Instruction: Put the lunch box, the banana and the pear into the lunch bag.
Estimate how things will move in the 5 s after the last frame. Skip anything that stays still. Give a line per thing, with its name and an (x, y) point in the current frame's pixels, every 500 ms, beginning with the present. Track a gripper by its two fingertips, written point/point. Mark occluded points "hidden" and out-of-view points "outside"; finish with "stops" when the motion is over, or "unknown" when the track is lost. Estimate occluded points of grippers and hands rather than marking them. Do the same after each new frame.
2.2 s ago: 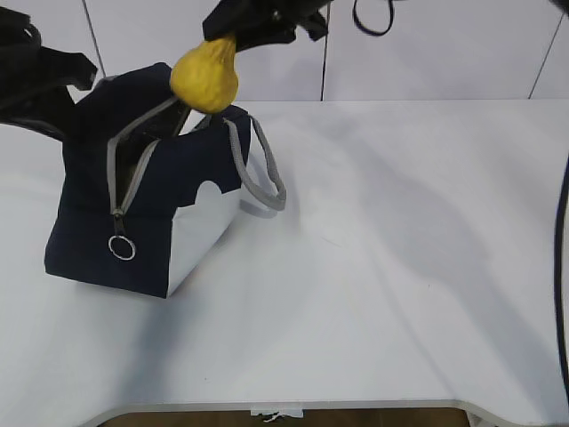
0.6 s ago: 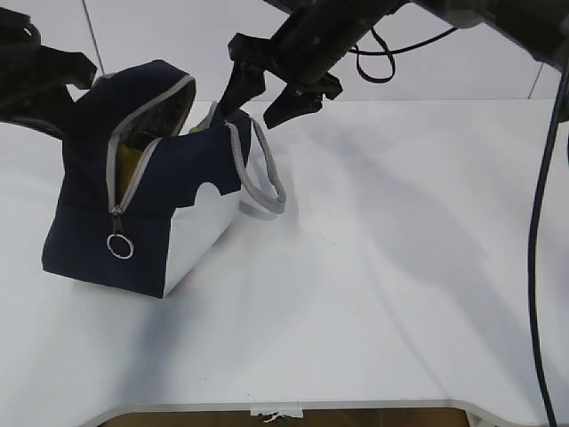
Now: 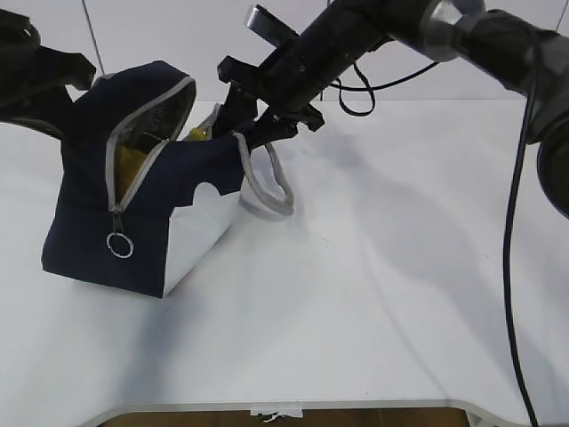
navy and white lunch bag: (148, 187) (177, 151) (284, 125) (300, 150) (305, 156) stops
yellow pear: (144, 163) (195, 139) (279, 106) hidden hidden hidden hidden hidden hidden hidden hidden
robot's left gripper: (83, 132)/(83, 132) (141, 113)/(141, 113) (224, 116)/(224, 116) (265, 139)/(267, 137) (255, 135)/(275, 119) (192, 162)/(214, 152) (72, 188)/(102, 192) (47, 179)/(79, 184) (49, 180)/(77, 184) (54, 180)/(82, 184) (57, 180)/(85, 183)
robot's right gripper: (222, 133)/(247, 144) (268, 110)/(269, 110) (339, 42)/(339, 42) (327, 77)/(337, 76) (306, 66)/(349, 66) outside (346, 25)/(398, 16) (356, 71)/(402, 60) (321, 110)/(359, 85) (327, 208)/(364, 181) (329, 209)/(367, 182)

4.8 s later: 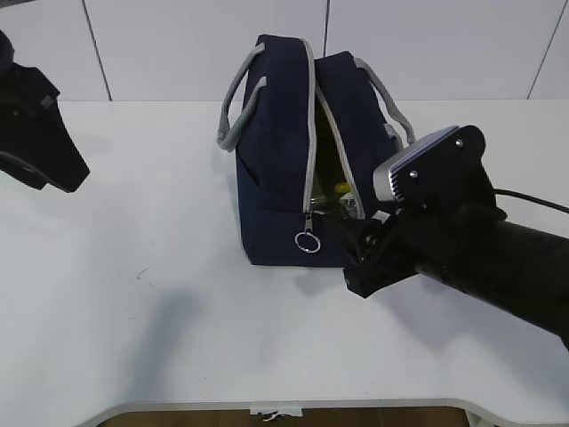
robot's right gripper: (330, 226)/(367, 200) (342, 159)/(386, 129) (322, 250)/(356, 211) (307, 291)/(340, 261) (291, 276)/(323, 254) (282, 259)/(315, 240) (292, 250)/(318, 237) (293, 254)/(316, 243) (299, 258)/(312, 251) (301, 252)/(307, 249) (307, 243)/(307, 243)

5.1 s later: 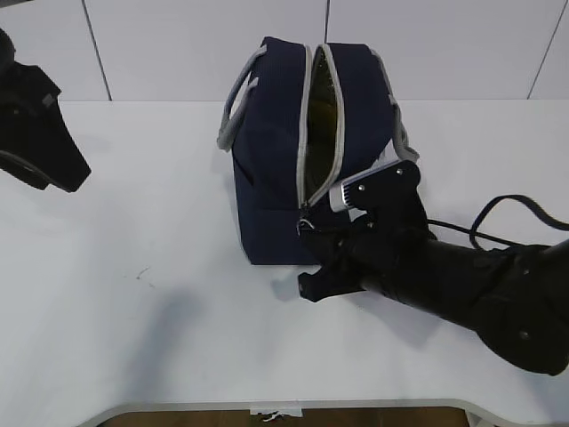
navy and white lunch bag: (308, 152) (306, 151) (305, 149) (301, 146) (299, 139) (299, 137) (299, 137) (299, 138) (298, 141) (292, 151) (285, 163)
robot's left gripper: (58, 180)/(84, 183) (58, 180)/(84, 183) (58, 180)/(84, 183) (59, 180)/(85, 183) (85, 156)/(111, 160) (162, 127)/(192, 134) (213, 97)/(244, 102) (240, 82)/(270, 84) (262, 105)/(263, 105) (246, 112)/(246, 112) (232, 129)/(232, 129)
robot's right gripper: (309, 242)/(309, 242) (319, 221)/(319, 221) (319, 195)/(319, 195) (303, 125)/(303, 125) (300, 65)/(300, 65) (300, 55)/(300, 55) (299, 56)/(299, 56) (299, 56)/(299, 56) (299, 62)/(299, 62) (309, 46)/(309, 46) (356, 32)/(357, 32)

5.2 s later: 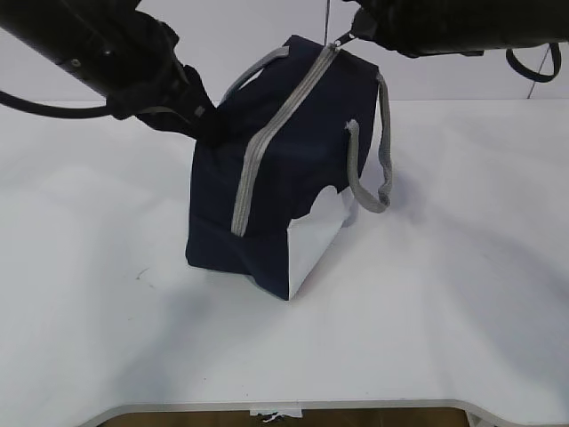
navy and white lunch bag: (283, 167) (261, 183) (240, 194) (233, 197) (230, 199) (227, 200) (224, 195) (222, 189) (219, 185) (215, 188) (212, 189)
robot's left gripper: (227, 139)/(227, 139) (189, 141)/(189, 141) (165, 157)/(165, 157) (159, 75)/(189, 91) (204, 6)/(243, 10) (237, 62)/(273, 62) (250, 91)/(277, 92) (257, 79)/(259, 80) (238, 60)/(240, 61) stops
robot's right gripper: (366, 30)/(366, 30) (351, 39)/(351, 40) (350, 57)/(350, 57) (333, 47)/(333, 47) (323, 45)/(323, 45) (323, 45)/(323, 45) (319, 44)/(319, 44) (319, 42)/(319, 42) (318, 40)/(318, 40) (326, 61)/(326, 61) (329, 104)/(329, 104)

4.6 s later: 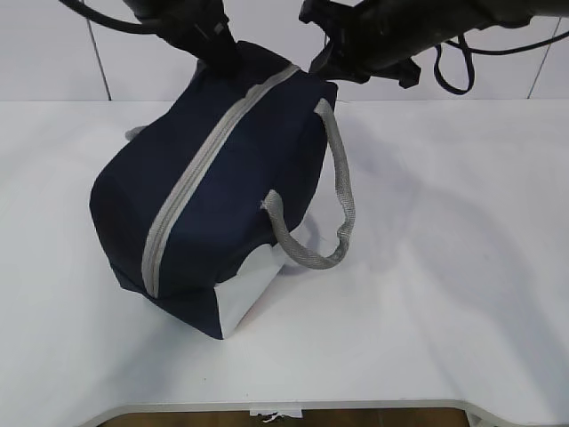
robot's left gripper: (236, 65)/(237, 66) (239, 64)/(240, 65) (245, 75)/(247, 75) (257, 85)/(258, 86) (263, 84)/(264, 84) (257, 96)/(266, 99) (209, 86)/(231, 98) (178, 70)/(201, 81) (124, 47)/(147, 55) (62, 140)/(82, 151) outside
robot's right gripper: (326, 73)/(326, 73) (329, 110)/(329, 110) (332, 105)/(333, 105) (328, 98)/(348, 106) (360, 89)/(388, 86) (390, 69)/(421, 64) (406, 12)/(440, 8) (430, 32)/(468, 31) (522, 35)/(564, 30) outside outside

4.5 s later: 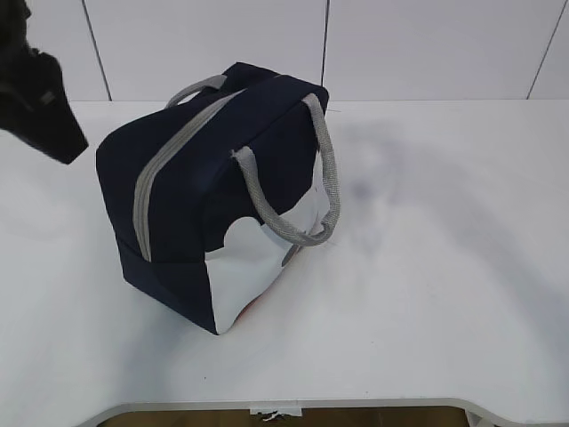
robot's left gripper: (58, 143)/(78, 154) outside outside outside outside stops

